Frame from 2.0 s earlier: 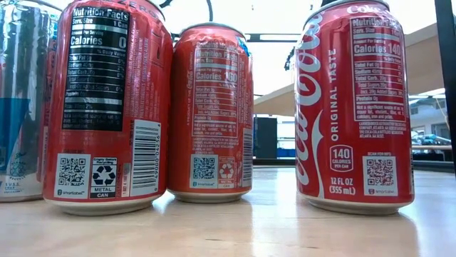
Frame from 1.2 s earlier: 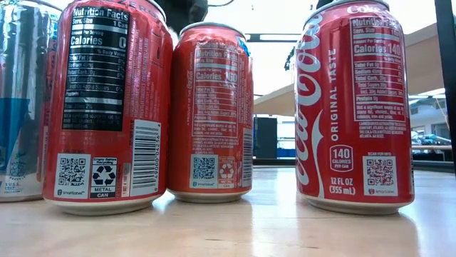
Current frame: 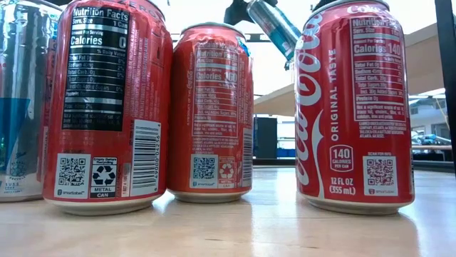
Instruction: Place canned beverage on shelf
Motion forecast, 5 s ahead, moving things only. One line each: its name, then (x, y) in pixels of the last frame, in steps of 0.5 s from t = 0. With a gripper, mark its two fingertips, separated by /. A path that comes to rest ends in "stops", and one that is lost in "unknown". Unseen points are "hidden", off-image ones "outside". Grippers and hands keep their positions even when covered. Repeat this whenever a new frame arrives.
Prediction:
slim silver and blue can: (279, 31) (284, 16) (294, 12) (305, 8) (313, 4) hidden hidden hidden hidden hidden hidden
robot's left gripper: (268, 21)/(276, 2) (276, 9)/outside (279, 6)/outside (278, 6)/outside outside outside outside outside outside outside outside
robot's right gripper: outside/(309, 9) outside/(293, 16) (288, 12)/(291, 23) (291, 18)/(297, 26) outside/(314, 3) outside outside outside outside outside outside

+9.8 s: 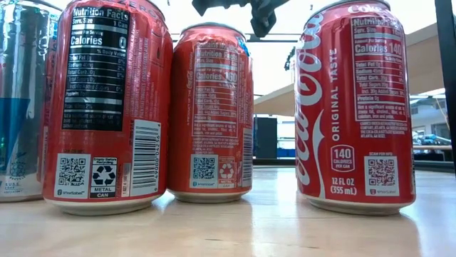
slim silver and blue can: hidden hidden hidden hidden (307, 14) (306, 23) (307, 32) hidden hidden hidden hidden
robot's left gripper: outside outside outside (301, 2)/outside (314, 24)/outside (312, 36)/(313, 6) (311, 44)/(316, 15) (306, 53)/(312, 25) (299, 61)/(306, 35) (273, 72)/(280, 49) (257, 56)/(263, 33)
robot's right gripper: outside outside outside outside outside outside outside outside/(301, 9) outside/(309, 13) (326, 10)/(314, 27) (320, 32)/(311, 42)

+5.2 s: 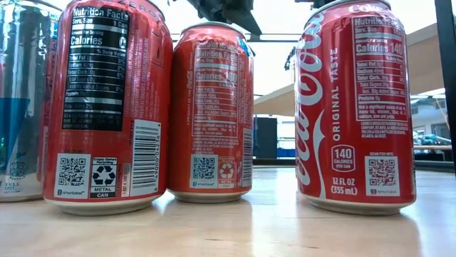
robot's left gripper: (253, 56)/(259, 36) (252, 57)/(258, 37) (252, 57)/(258, 37) (252, 58)/(257, 38) (252, 50)/(257, 30) (250, 34)/(252, 4) (244, 10)/outside outside outside outside outside
robot's right gripper: (321, 36)/(313, 46) (329, 45)/(319, 54) (329, 46)/(319, 56) (330, 46)/(319, 56) (328, 39)/(318, 52) (310, 6)/(304, 21) outside outside outside outside outside

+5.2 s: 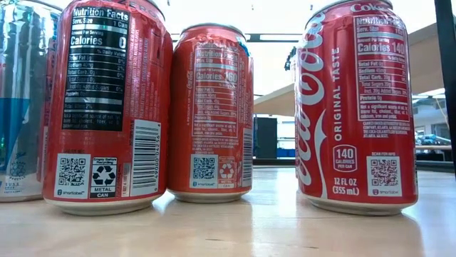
red Coca-Cola Original Taste can: (356, 109) (356, 109) (356, 109) (356, 109) (356, 109) (340, 109) (336, 109) stops
red soda can: hidden hidden hidden hidden hidden (367, 0) (366, 2) (364, 4) (363, 6) (366, 19) (369, 31)
robot's right gripper: outside outside outside outside outside outside outside outside/(346, 4) (359, 1)/(359, 25) (367, 17)/(361, 38) (372, 18)/(365, 38)

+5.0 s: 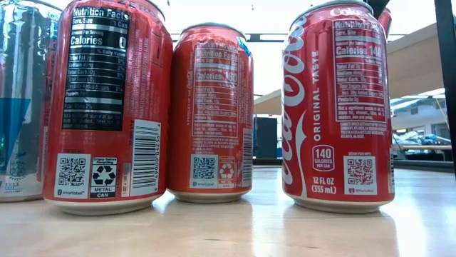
red soda can: (369, 31) (374, 36) (379, 41) (378, 43) (377, 44) (377, 44) (378, 44) (378, 44) (378, 44) (375, 45) (367, 47)
robot's right gripper: (372, 18)/(365, 38) (379, 26)/(370, 45) (383, 31)/(374, 50) (387, 31)/(377, 51) (389, 27)/(378, 49) (381, 24)/(376, 46) outside/(365, 22) outside/(373, 16) (406, 30)/(388, 45) (402, 52)/(395, 60) (409, 42)/(406, 57)

